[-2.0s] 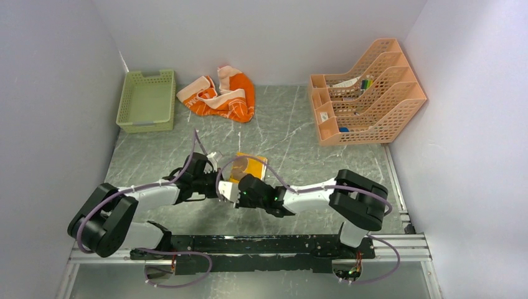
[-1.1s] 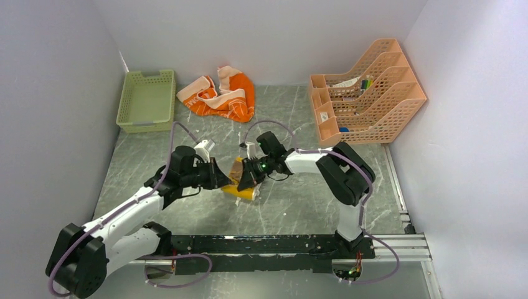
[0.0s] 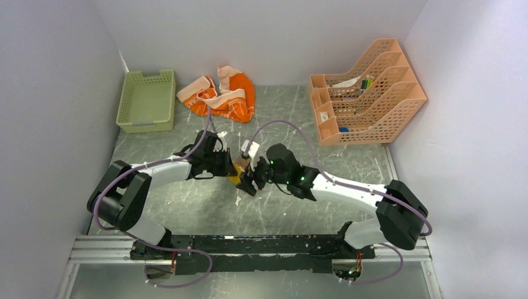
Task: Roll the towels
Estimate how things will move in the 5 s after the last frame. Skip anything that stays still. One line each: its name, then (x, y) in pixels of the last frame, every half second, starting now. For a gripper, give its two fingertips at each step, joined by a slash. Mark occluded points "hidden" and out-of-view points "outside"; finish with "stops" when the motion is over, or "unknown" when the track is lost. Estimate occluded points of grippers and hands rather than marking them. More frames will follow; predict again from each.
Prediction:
yellow towel: (247, 173) (249, 170) (248, 169) (244, 170) (243, 170) (245, 168) (247, 166) (249, 166) (251, 165) (252, 165) (236, 143)
robot's left gripper: (237, 173)/(237, 173) (237, 173)/(237, 173) (238, 172)/(238, 172) (226, 156)/(226, 156) (221, 156)/(222, 156) (226, 166)/(238, 164) (231, 174)/(243, 168) (245, 167)/(253, 161) (245, 164)/(251, 158) (250, 160)/(252, 159) (249, 140)/(250, 140)
robot's right gripper: (237, 185)/(245, 170) (238, 198)/(243, 183) (244, 187)/(249, 175) (247, 176)/(248, 175) (243, 175)/(243, 175) (248, 168)/(249, 168) (250, 167)/(251, 167) (252, 166)/(252, 167) (253, 168)/(253, 168) (253, 168)/(254, 168) (257, 153)/(263, 153)

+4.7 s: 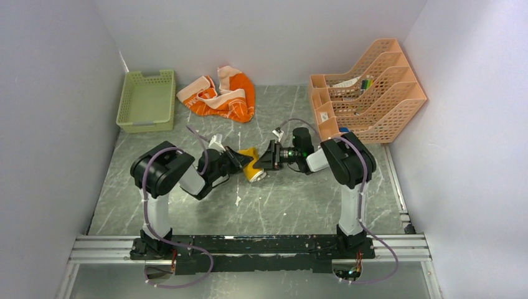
yellow towel: (252, 165) (221, 125) (159, 76) (145, 83) (145, 94) stops
robot's left gripper: (252, 158)/(252, 158) (231, 119)/(232, 119) (158, 69)/(159, 69) (146, 88)/(147, 88) (143, 88)/(145, 88) (134, 89)/(153, 89) (156, 60)/(156, 60) (159, 97)/(159, 97) (151, 95)/(159, 93) (191, 39)/(206, 42) (207, 96)/(217, 96)
robot's right gripper: (253, 166)/(256, 168) (268, 140)/(276, 139) (270, 161)/(279, 160) (266, 177)/(275, 173) (267, 182)/(276, 177) (263, 187)/(272, 182) (263, 187)/(272, 182) (264, 189)/(273, 184) (261, 193)/(270, 188) (261, 189)/(272, 183) (263, 188)/(274, 182)

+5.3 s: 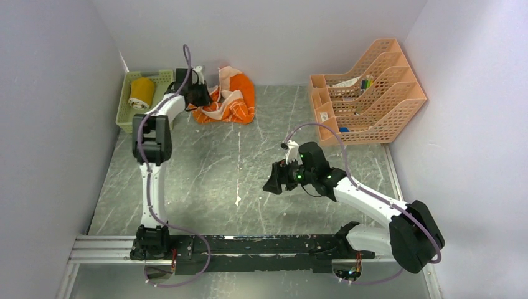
orange Doraemon towel: (225, 98) (196, 153) (184, 188) (184, 197) (184, 194) (200, 153) (236, 146) (246, 152) stops
robot's left gripper: (215, 100)/(215, 100) (163, 79)/(168, 79) (158, 146)/(179, 141) (173, 155)/(184, 151) (189, 159)/(189, 159) (175, 96)/(175, 96) (167, 88)/(167, 88) (216, 132)/(219, 132) (216, 136)/(220, 136) stops
robot's right gripper: (263, 188)/(275, 182) (260, 164)/(273, 156) (239, 192)/(254, 176) (214, 217)/(224, 200) (199, 214)/(200, 213) (227, 124)/(227, 123) (226, 137)/(232, 129) (261, 147)/(281, 137) (271, 133)/(282, 132) (271, 142)/(282, 141) (275, 143)/(276, 143)

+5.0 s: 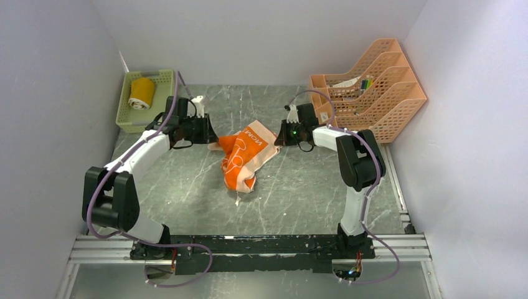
orange Doraemon towel: (246, 154) (244, 107) (218, 115) (260, 144) (260, 154) (258, 154) (254, 151) (227, 126) (233, 122) (246, 134) (247, 141)
robot's left gripper: (215, 139)/(218, 139) (182, 116)/(185, 116) (175, 111)/(180, 111) (198, 129)/(203, 129) (231, 143)/(236, 144) (220, 157)/(232, 160) (224, 162)/(225, 162) (202, 121)/(202, 121) (175, 66)/(175, 66) (188, 133)/(188, 133) (189, 130)/(189, 130)
robot's right gripper: (275, 143)/(276, 143) (246, 45)/(247, 45) (203, 40)/(204, 39) (294, 67)/(295, 67) (294, 116)/(295, 116) (295, 132)/(296, 132) (296, 131)/(297, 131) (295, 124)/(296, 124) (297, 91)/(298, 91) (307, 129)/(327, 131) (274, 117)/(290, 117)

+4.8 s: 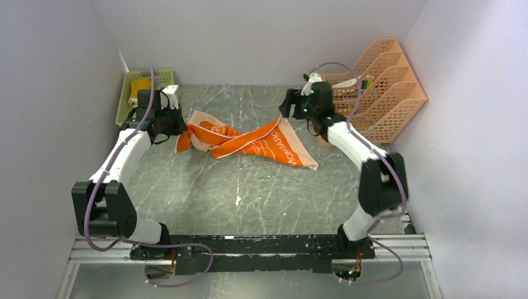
orange Doraemon towel: (247, 141) (248, 141) (247, 137) (243, 145) (239, 152) (235, 160) (235, 161) (235, 161) (236, 161) (241, 154) (258, 143)
robot's left gripper: (188, 128)/(188, 128) (190, 132)/(190, 132) (183, 122)/(183, 122) (162, 46)/(162, 46) (171, 101)/(171, 101) (173, 120)/(173, 120) (175, 124)/(175, 124) (175, 124)/(175, 124) (175, 126)/(175, 126) (177, 137)/(184, 136) (176, 137)/(186, 136)
robot's right gripper: (280, 108)/(297, 108) (271, 119)/(286, 119) (272, 103)/(273, 103) (282, 49)/(283, 49) (308, 150)/(325, 151) (284, 127)/(299, 125) (284, 134)/(297, 132) (286, 132)/(296, 131) (295, 131)/(296, 131) (310, 100)/(312, 100) (334, 101)/(335, 101)

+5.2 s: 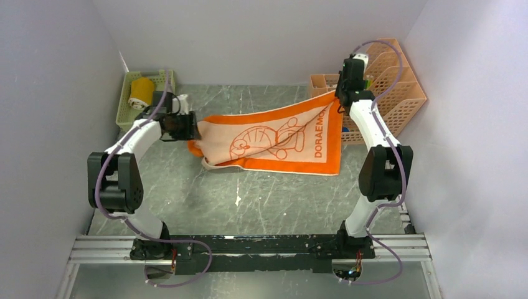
orange Doraemon towel: (269, 139) (279, 138) (288, 143) (286, 144) (285, 146) (284, 147) (277, 140) (249, 111) (221, 94) (223, 171) (229, 171)
robot's left gripper: (192, 138)/(202, 138) (222, 147)/(228, 146) (246, 184)/(251, 183) (225, 149)/(234, 146) (205, 183)/(212, 174) (207, 190)/(214, 180) (205, 175)/(205, 175) (164, 75)/(164, 75) (123, 71)/(123, 71) (118, 106)/(118, 106) (145, 125)/(145, 125)
robot's right gripper: (344, 91)/(345, 91) (344, 79)/(345, 79) (341, 80)/(342, 81) (341, 77)/(342, 77) (336, 79)/(337, 79) (334, 81)/(335, 81) (333, 80)/(334, 80) (318, 71)/(319, 71) (324, 58)/(326, 58) (325, 96)/(326, 95) (307, 118)/(308, 118)

